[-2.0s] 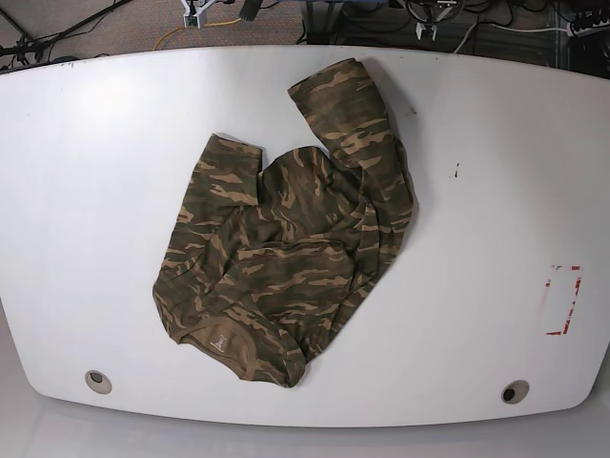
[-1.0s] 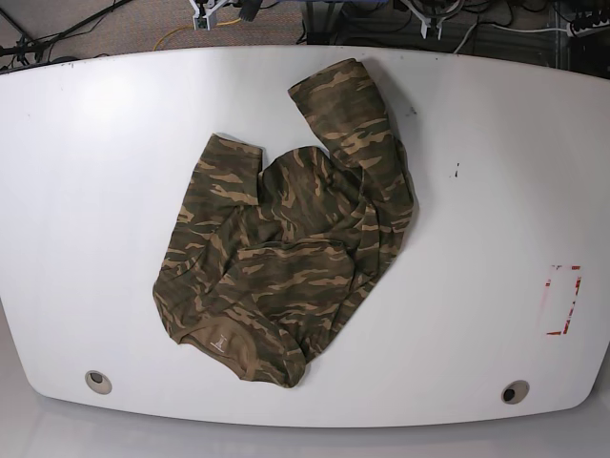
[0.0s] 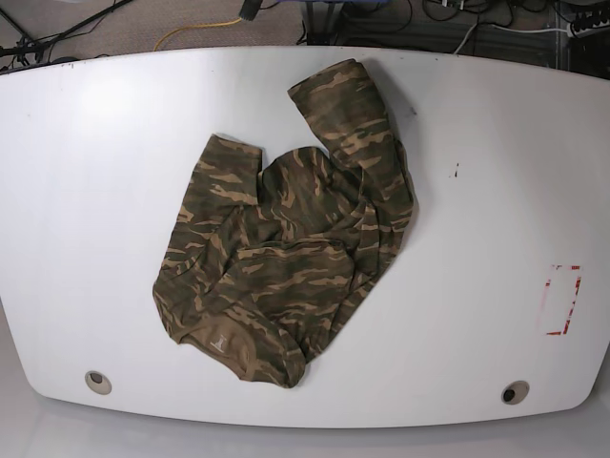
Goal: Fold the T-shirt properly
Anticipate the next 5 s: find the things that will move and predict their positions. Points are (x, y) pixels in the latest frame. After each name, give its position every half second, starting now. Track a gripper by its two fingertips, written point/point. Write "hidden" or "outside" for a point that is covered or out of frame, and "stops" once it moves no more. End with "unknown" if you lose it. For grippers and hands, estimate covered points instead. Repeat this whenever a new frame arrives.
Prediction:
robot's left gripper: outside outside (512, 11)/(479, 5) (522, 45)/(480, 37) (494, 60)/(447, 49) (433, 77)/(387, 58) (375, 98)/(333, 72) (357, 103)/(326, 83) (379, 98)/(343, 78) (394, 101)/(356, 82) (369, 101)/(347, 88)
robot's right gripper: outside outside outside (166, 47)/(151, 48) (167, 118)/(151, 120) (167, 186)/(152, 188) (163, 200)/(148, 202) stops

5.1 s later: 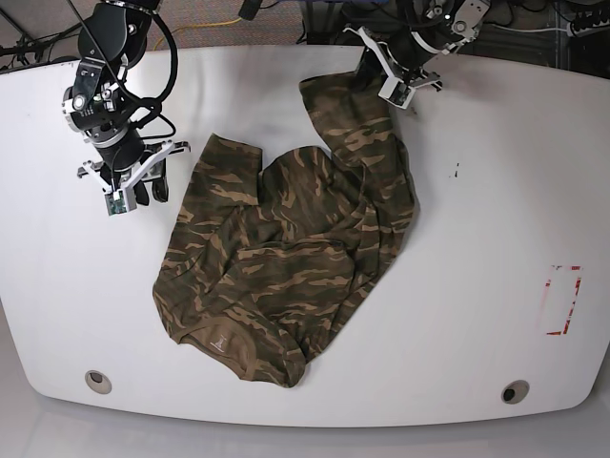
camouflage T-shirt: (287, 241) (314, 232) (341, 222) (368, 213) (370, 212) (369, 212) (363, 209) (349, 200) (341, 216) (371, 265) (400, 315)
robot's left gripper: (364, 97)/(355, 92) (418, 110)/(414, 108) (506, 138)/(502, 137) (574, 172)/(570, 171) (574, 172)/(570, 172) (568, 180)/(564, 180) (571, 183)/(567, 182) (586, 188)/(582, 188) (591, 231)/(588, 231) (596, 290)/(592, 290) outside
robot's right gripper: (163, 202)/(148, 204) (163, 224)/(149, 225) (184, 255)/(153, 253) (207, 258)/(180, 252) (226, 236)/(204, 228) (233, 225)/(222, 222) (223, 207)/(222, 207) (196, 208)/(195, 208) (170, 252)/(169, 253) (160, 327)/(160, 327) (153, 412)/(152, 412)

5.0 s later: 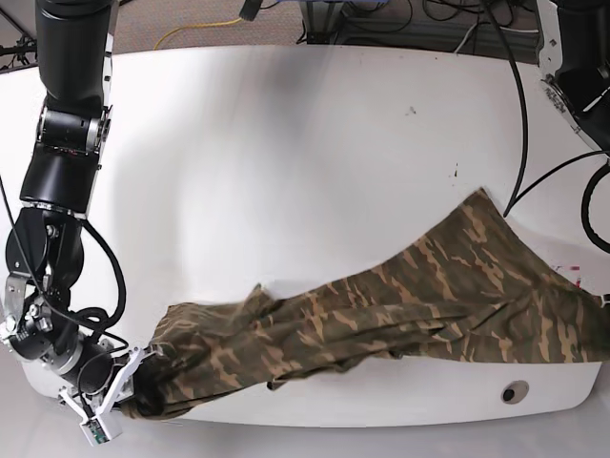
camouflage T-shirt: (400, 315) (381, 285) (361, 256) (352, 235) (351, 231) (350, 230) (350, 230) (350, 230) (352, 229) (351, 229) (344, 229)
robot's left gripper: outside outside (596, 246)/(592, 246) (580, 189)/(577, 189) (578, 178)/(575, 177) (578, 178)/(574, 177) (578, 178)/(574, 177) (574, 176)/(570, 175) (574, 174)/(571, 173) (574, 174)/(571, 173) (580, 184)/(576, 183)
robot's right gripper: (153, 412)/(152, 412) (143, 405)/(143, 405) (158, 270)/(157, 270) (165, 189)/(164, 189) (176, 186)/(150, 194) (177, 264)/(150, 269) (208, 294)/(184, 297) (210, 294)/(186, 296) (242, 291)/(217, 296) (237, 291)/(234, 292) (206, 282)/(204, 283)

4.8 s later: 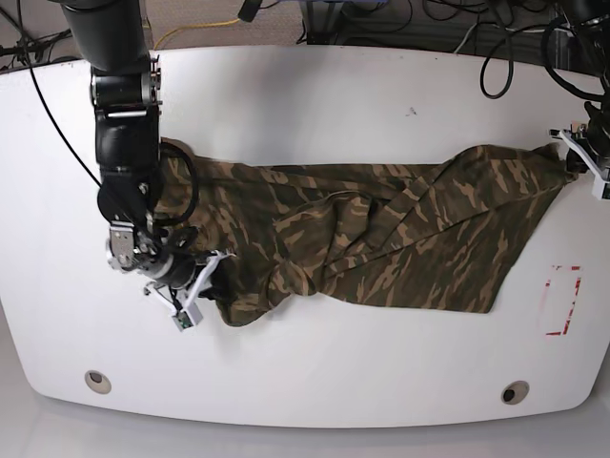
camouflage T-shirt: (350, 230) (335, 228) (316, 246) (315, 244) (315, 244) (315, 244) (315, 244) (317, 236) (308, 243) (308, 305) (322, 355)
robot's left gripper: (579, 178)/(575, 177) (582, 214)/(578, 214) (570, 257)/(567, 257) (560, 183)/(524, 174) (524, 161)/(489, 152) (510, 163)/(484, 156) (487, 170)/(486, 170) (512, 185)/(511, 185) (540, 260)/(538, 259) (578, 365)/(577, 365) outside
robot's right gripper: (228, 291)/(225, 292) (202, 292)/(199, 293) (178, 336)/(176, 337) (185, 317)/(182, 319) (186, 315)/(183, 316) (187, 308)/(184, 309) (187, 307)/(184, 308) (195, 292)/(193, 294) (187, 325)/(184, 327) (178, 399)/(176, 401) outside

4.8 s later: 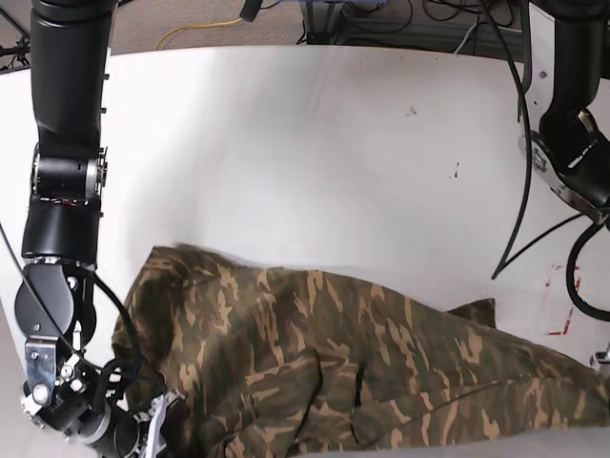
camouflage T-shirt: (319, 367) (327, 337) (334, 306) (341, 276) (344, 235) (342, 212) (338, 197) stops
robot's left gripper: outside outside outside (587, 264)/(585, 264) (567, 153)/(566, 152) (582, 99)/(581, 99) (573, 133)/(572, 132) (572, 141)/(571, 140) (563, 142)/(562, 141) (550, 147)/(549, 146) (555, 162)/(553, 161)
robot's right gripper: outside outside (143, 411)/(140, 413) (134, 291)/(131, 293) (135, 211)/(132, 212) (142, 156)/(140, 156) (152, 159)/(149, 159) (162, 138)/(151, 140) (156, 130)/(124, 132) (153, 90)/(123, 92) (203, 94)/(171, 97)

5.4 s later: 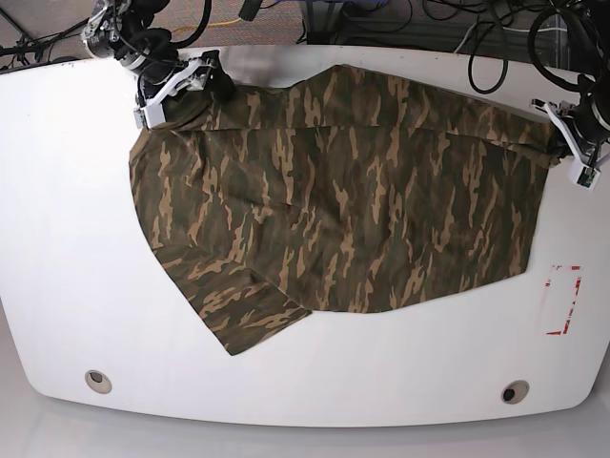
camouflage T-shirt: (336, 194) (334, 193) (324, 191) (324, 192) (325, 192) (324, 192) (322, 192) (318, 197) (313, 207) (314, 217) (314, 217)
robot's left gripper: (555, 162)/(554, 162) (555, 162)/(554, 162) (552, 171)/(551, 170) (564, 181)/(563, 181) (557, 181)/(556, 181) (559, 181)/(557, 180) (558, 181)/(557, 181) (564, 196)/(562, 195) (536, 221)/(535, 220) (525, 224)/(520, 223) (543, 243)/(505, 231)
robot's right gripper: (226, 102)/(196, 103) (217, 90)/(205, 91) (177, 64)/(158, 64) (167, 61)/(133, 65) (187, 79)/(153, 78) (182, 68)/(162, 67) (160, 81)/(158, 81) (143, 92)/(141, 93) (139, 124)/(138, 124) (137, 138)/(123, 138) (151, 118)/(122, 121)

